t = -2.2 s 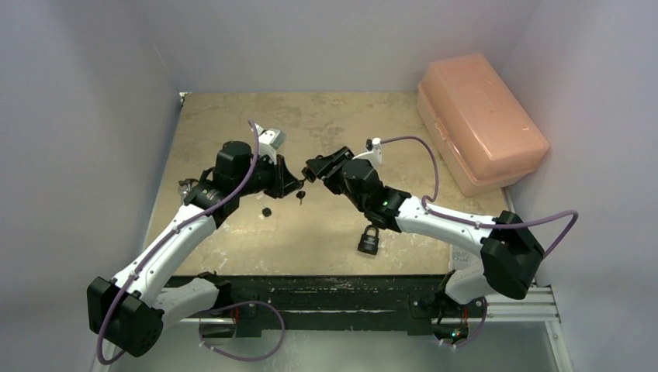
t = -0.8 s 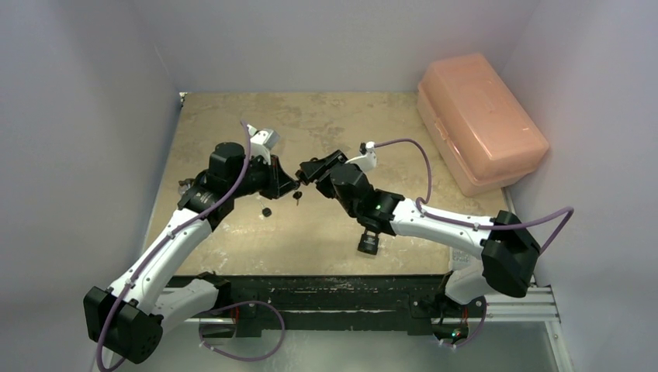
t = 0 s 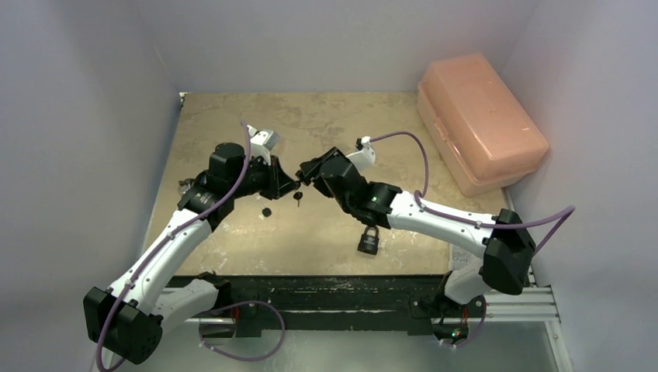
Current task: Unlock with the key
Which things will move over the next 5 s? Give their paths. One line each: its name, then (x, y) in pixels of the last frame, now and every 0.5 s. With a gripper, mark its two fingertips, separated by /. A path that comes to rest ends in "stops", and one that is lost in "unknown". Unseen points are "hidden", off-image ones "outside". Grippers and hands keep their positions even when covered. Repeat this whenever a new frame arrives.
orange padlock: (303, 175) (300, 174) hidden hidden hidden (297, 182) (303, 184) (312, 186) (310, 181) (307, 176) (307, 175)
bunch of black-headed keys: (298, 193) (295, 191) (297, 192) (296, 192) (293, 192) (290, 196) (295, 201) (303, 206) (303, 198) (298, 197) (295, 196)
robot's left gripper: (296, 183)/(297, 183) (293, 181)/(294, 181) (295, 183)/(297, 183) (295, 182)/(296, 183) (292, 180)/(294, 181) (278, 177)/(288, 182) (264, 160)/(291, 174) (290, 167)/(305, 188) (299, 171)/(310, 190) (306, 174)/(310, 181) (306, 176)/(309, 180)
robot's right gripper: (302, 167)/(312, 175) (299, 166)/(311, 174) (303, 168)/(315, 176) (303, 168)/(315, 177) (301, 166)/(313, 175) (295, 171)/(307, 181) (301, 187)/(313, 195) (312, 178)/(324, 186) (312, 169)/(324, 177) (305, 170)/(316, 177) (301, 170)/(323, 183)

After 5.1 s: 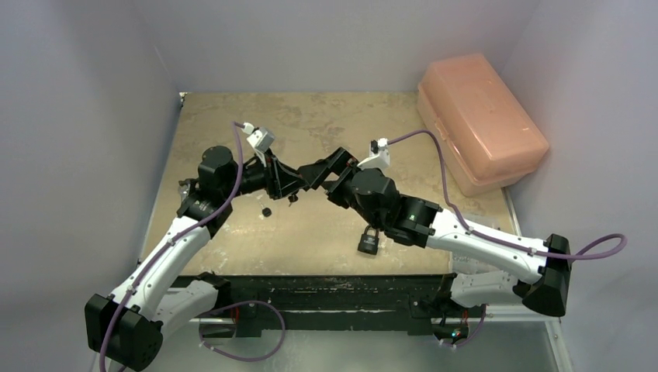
orange padlock: (306, 175) (307, 176) (311, 178) (312, 180) (320, 193) (319, 192) (319, 194) (321, 201) (321, 206) stops
bunch of black-headed keys: (294, 195) (294, 197) (296, 201) (299, 204) (305, 215) (305, 215) (304, 213) (303, 218) stops
robot's left gripper: (305, 177)/(308, 180) (305, 178)/(308, 181) (307, 180)/(310, 184) (309, 182)/(311, 185) (316, 193)/(318, 198) (314, 192)/(317, 197) (314, 192)/(316, 196) (318, 198)/(318, 203) (318, 203)/(317, 209) stops
robot's right gripper: (301, 168)/(323, 182) (307, 164)/(323, 174) (313, 160)/(323, 166) (309, 159)/(318, 164) (297, 155)/(308, 159) (306, 169)/(316, 170) (310, 171)/(315, 170) (319, 180)/(320, 179) (316, 190)/(317, 188) (314, 195)/(316, 188) (311, 197)/(313, 191)

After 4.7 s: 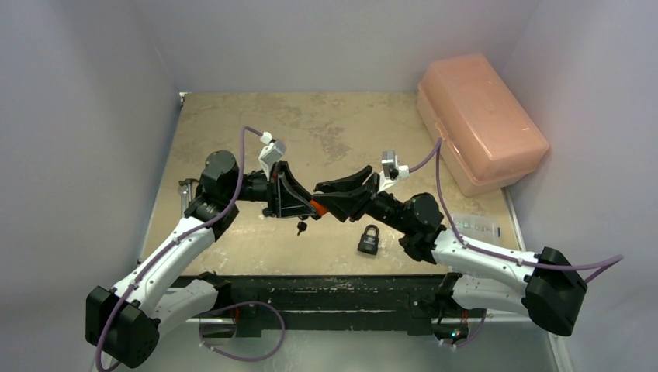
orange padlock: (320, 207) (320, 207) (321, 205) (323, 189) (325, 169) (328, 157) stops
bunch of black-headed keys: (302, 223) (304, 221) (309, 218) (313, 203) (314, 185) (314, 173) (313, 169) stops
robot's left gripper: (318, 204)/(317, 209) (317, 205)/(317, 210) (311, 182)/(317, 204) (285, 169)/(306, 186) (275, 168)/(300, 182) (276, 169)/(300, 183) (275, 169)/(299, 182) (273, 168)/(298, 181) (255, 165)/(284, 172) (248, 165)/(278, 170) (247, 165)/(277, 170)
robot's right gripper: (313, 198)/(315, 187) (311, 195)/(311, 194) (311, 199)/(311, 198) (319, 175)/(320, 175) (321, 157)/(321, 157) (323, 146)/(324, 146) (320, 141)/(331, 145) (335, 135)/(355, 142) (345, 150)/(371, 156) (365, 216)/(393, 222) (360, 232)/(387, 236)

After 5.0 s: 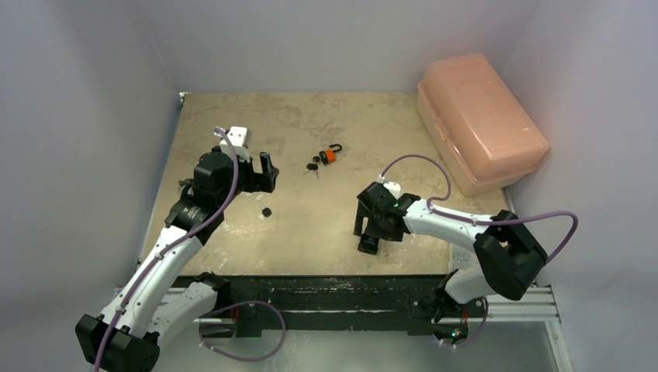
black padlock: (369, 240) (366, 239) (335, 213) (331, 204) (336, 194) stops
robot's left gripper: (247, 165)/(277, 170) (246, 165)/(276, 169) (246, 164)/(276, 169) (248, 163)/(278, 169) (248, 163)/(277, 169) (247, 163)/(277, 168) (246, 163)/(276, 168) (210, 160)/(243, 157) (204, 160)/(238, 156) stops
robot's right gripper: (359, 233)/(386, 237) (358, 236)/(375, 238) (327, 207)/(340, 210) (324, 198)/(335, 203) (328, 191)/(343, 191) (326, 193)/(349, 191) (316, 199)/(340, 194) (265, 202)/(284, 194) (254, 207)/(271, 198) (259, 214)/(270, 206) (264, 213)/(268, 210)

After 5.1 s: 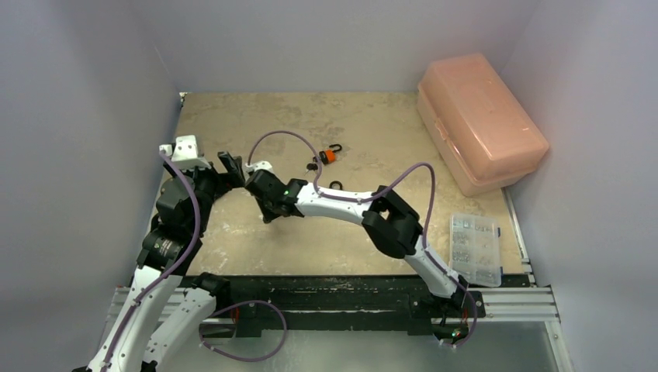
single black-headed key: (267, 217) (267, 217) (267, 217) (267, 217) (267, 217) (267, 217) hidden hidden (320, 202) stops
robot's left gripper: (206, 160)/(239, 156) (215, 157)/(248, 155) (238, 179)/(265, 176) (257, 211)/(276, 209) (259, 217)/(277, 215) (264, 218)/(275, 217) (267, 217)/(275, 217) (285, 215)/(293, 216) (312, 205)/(318, 207) (321, 204)/(326, 208) (320, 205)/(325, 209)
robot's right gripper: (268, 212)/(272, 210) (272, 198)/(279, 197) (309, 189)/(335, 187) (328, 189)/(355, 187) (332, 194)/(359, 192) (331, 196)/(358, 194) (331, 196)/(358, 194) (334, 191)/(361, 189) (352, 180)/(375, 180) (339, 186)/(358, 183) (325, 187)/(343, 181)

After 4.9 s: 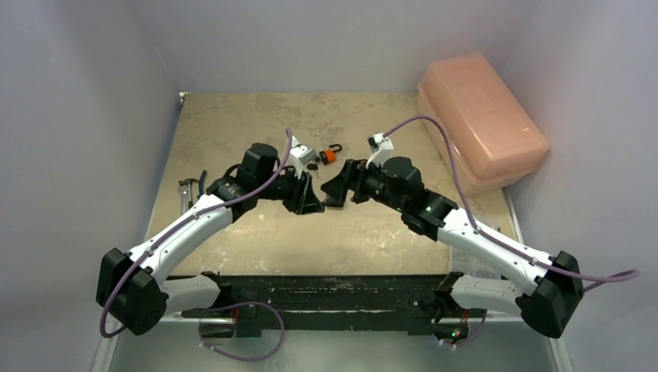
single black-headed key: (323, 203) (332, 213) (329, 217) (323, 225) (321, 229) (319, 226) (319, 224) (316, 226) (308, 224) (306, 222) (312, 224)
robot's left gripper: (320, 204)/(324, 208) (328, 215)/(330, 219) (326, 222)/(328, 225) (317, 224)/(321, 227) (313, 227)/(317, 229) (312, 224)/(316, 226) (313, 221)/(317, 224) (314, 221)/(318, 224) (300, 201)/(313, 211) (293, 196)/(304, 212) (307, 211)/(311, 224)
robot's right gripper: (323, 185)/(343, 181) (342, 206)/(353, 183) (342, 229)/(347, 201) (319, 219)/(317, 196) (331, 223)/(328, 201) (333, 230)/(329, 208) (323, 232)/(319, 215) (320, 220)/(320, 219) (314, 228)/(314, 227) (306, 232)/(306, 231) (316, 236)/(316, 236)

